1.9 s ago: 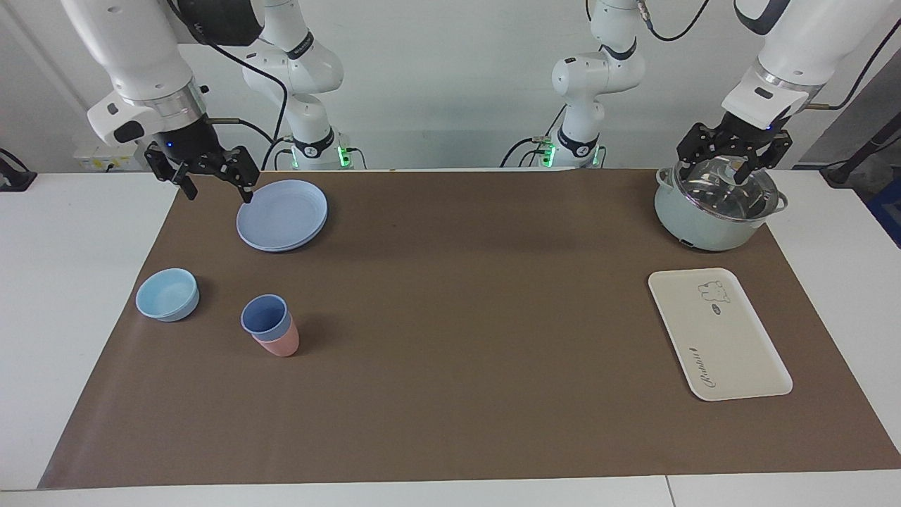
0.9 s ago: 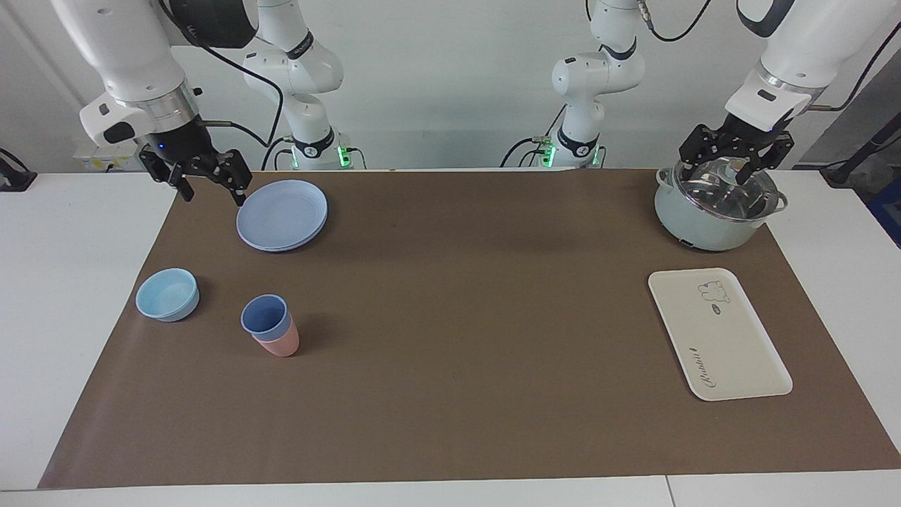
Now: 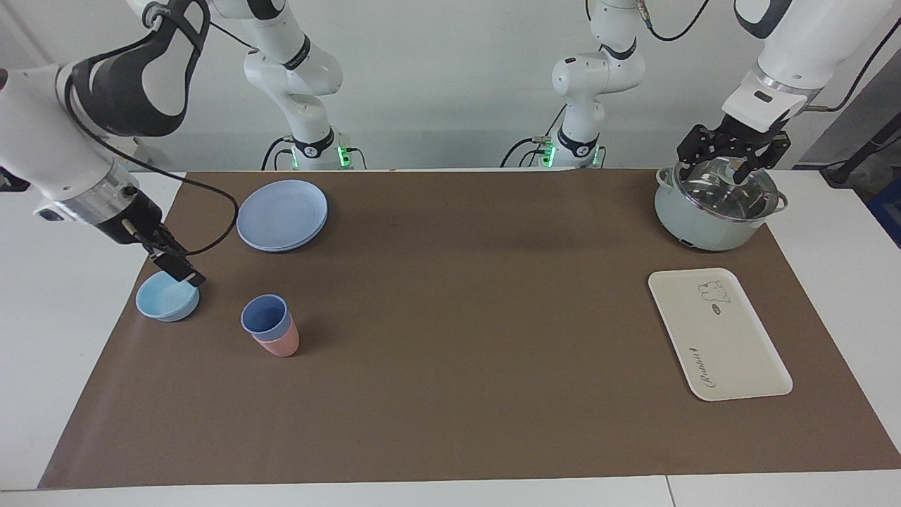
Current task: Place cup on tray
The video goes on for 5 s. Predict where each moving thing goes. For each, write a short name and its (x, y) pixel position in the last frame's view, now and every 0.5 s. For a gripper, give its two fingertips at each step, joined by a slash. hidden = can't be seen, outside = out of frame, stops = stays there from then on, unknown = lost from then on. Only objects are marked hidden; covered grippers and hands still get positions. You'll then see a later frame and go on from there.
blue cup: (270, 323) (270, 323) (270, 323) (270, 323) (271, 322) (273, 320) (274, 323) (285, 317) (325, 300) (407, 285) (484, 259)
pink cup: (276, 334) (276, 334) (276, 334) (276, 334) (277, 333) (279, 333) (280, 334) (291, 330) (328, 317) (403, 300) (476, 271)
robot's left gripper: (687, 176)/(737, 179) (686, 176)/(735, 179) (686, 176)/(736, 179) (686, 176)/(735, 179) (682, 177)/(732, 181) (681, 177)/(730, 181) (680, 177)/(730, 181) (680, 178)/(729, 181) (673, 188)/(719, 187) (592, 210)/(628, 206) (555, 231)/(581, 227)
robot's right gripper: (184, 258)/(200, 282) (186, 302)/(184, 334) (217, 330)/(213, 364) (250, 331)/(247, 365) (269, 322)/(266, 356) (281, 319)/(276, 353) (293, 323)/(287, 358) (302, 319)/(297, 350) (346, 300)/(346, 331) (449, 281)/(445, 312) (476, 263)/(473, 294)

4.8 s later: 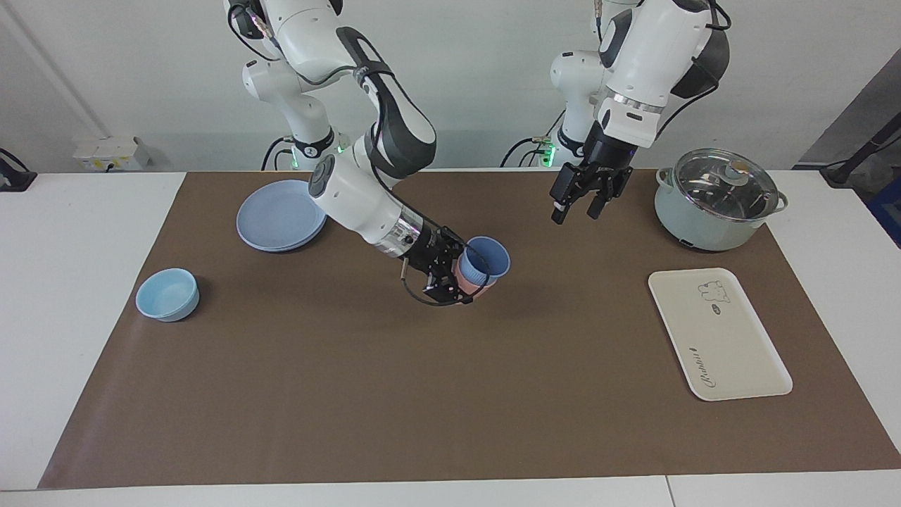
blue cup: (481, 263) (488, 249) (489, 248) (488, 248) (488, 245) (494, 229) (534, 213) (619, 225) (677, 254) (702, 282) (712, 301)
pink cup: (474, 275) (480, 264) (480, 263) (480, 263) (480, 263) (479, 263) (456, 273) (378, 295) (314, 315) (281, 331) (265, 341)
robot's left gripper: (558, 222)/(589, 218) (536, 245)/(557, 242) (507, 240)/(530, 237) (505, 243)/(511, 243) (509, 241)/(510, 241) (518, 217)/(520, 217) (549, 188)/(551, 187) (647, 214)/(649, 214) (737, 251)/(739, 251) (738, 284)/(740, 284) (736, 292)/(737, 292)
robot's right gripper: (475, 267)/(472, 298) (480, 256)/(479, 286) (480, 255)/(479, 285) (479, 256)/(477, 286) (479, 256)/(477, 286) (478, 254)/(476, 284) (462, 264)/(458, 296) (382, 292)/(371, 326) (294, 310)/(281, 344) (283, 328)/(269, 362) (282, 332)/(269, 365)

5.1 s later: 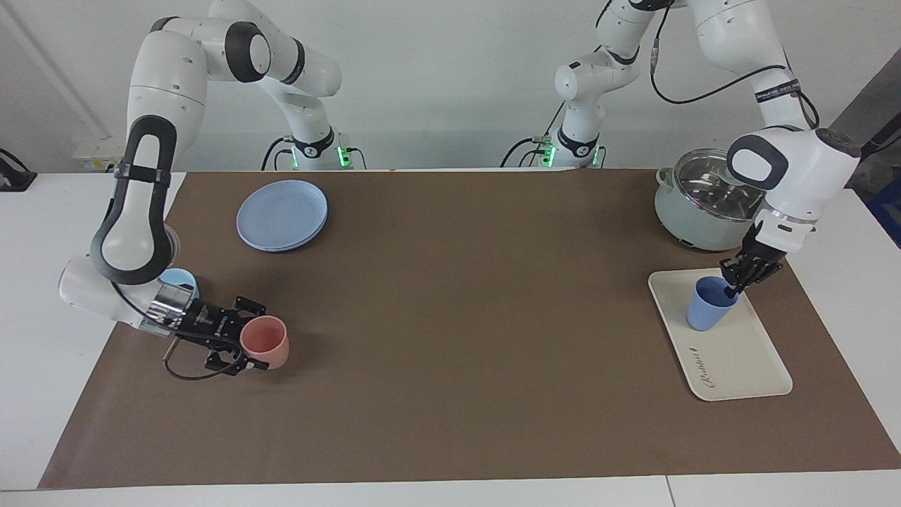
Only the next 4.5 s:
robot's left gripper: (734, 294)/(736, 294) (728, 291)/(759, 289) (715, 254)/(760, 256) (652, 220)/(699, 224) (648, 170)/(699, 176) (674, 172)/(724, 175) stops
robot's right gripper: (283, 333)/(270, 366) (284, 338)/(271, 371) (276, 339)/(259, 378) (261, 330)/(245, 368) (230, 310)/(222, 346) (235, 295)/(261, 317) (238, 274)/(281, 282) (222, 229)/(272, 233) (208, 212)/(259, 215) (210, 197)/(262, 201)

